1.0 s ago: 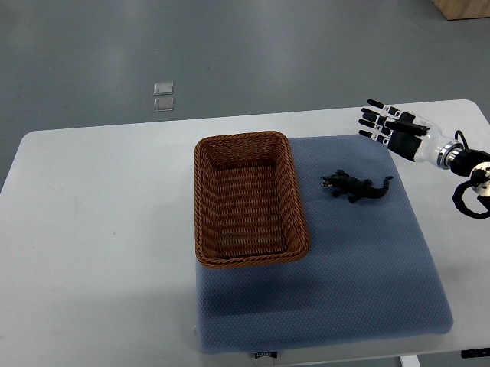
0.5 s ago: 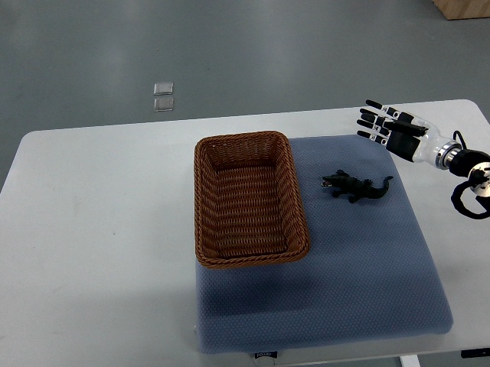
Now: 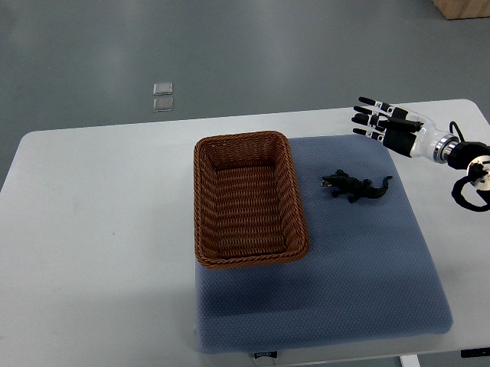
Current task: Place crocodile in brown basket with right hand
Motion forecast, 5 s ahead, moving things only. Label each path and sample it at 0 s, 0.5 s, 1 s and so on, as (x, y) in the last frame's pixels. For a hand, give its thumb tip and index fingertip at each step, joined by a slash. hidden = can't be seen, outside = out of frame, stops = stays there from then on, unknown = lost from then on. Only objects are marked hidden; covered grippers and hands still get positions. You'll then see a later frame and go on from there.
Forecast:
white and black robot hand: (378, 123)/(359, 99) (380, 117)/(362, 92) (349, 126)/(346, 90) (350, 157)/(325, 109) (362, 183)/(319, 142) (366, 192)/(321, 155) (369, 200)/(323, 166) (367, 202)/(323, 168) (362, 203)/(321, 176) (359, 200)/(321, 178) (357, 195)/(321, 172)

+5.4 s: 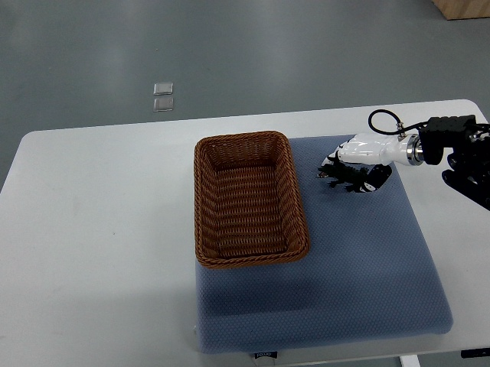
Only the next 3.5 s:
dark toy crocodile: (351, 177) (342, 154) (308, 139) (255, 170) (249, 207) (248, 214) stops
white and black robot hand: (355, 190)/(321, 168) (348, 169)/(313, 145) (316, 153)/(284, 125) (264, 178)/(218, 157) (251, 199)/(196, 168) (266, 138)/(237, 85) (312, 101)/(311, 58) (356, 106)/(349, 83)

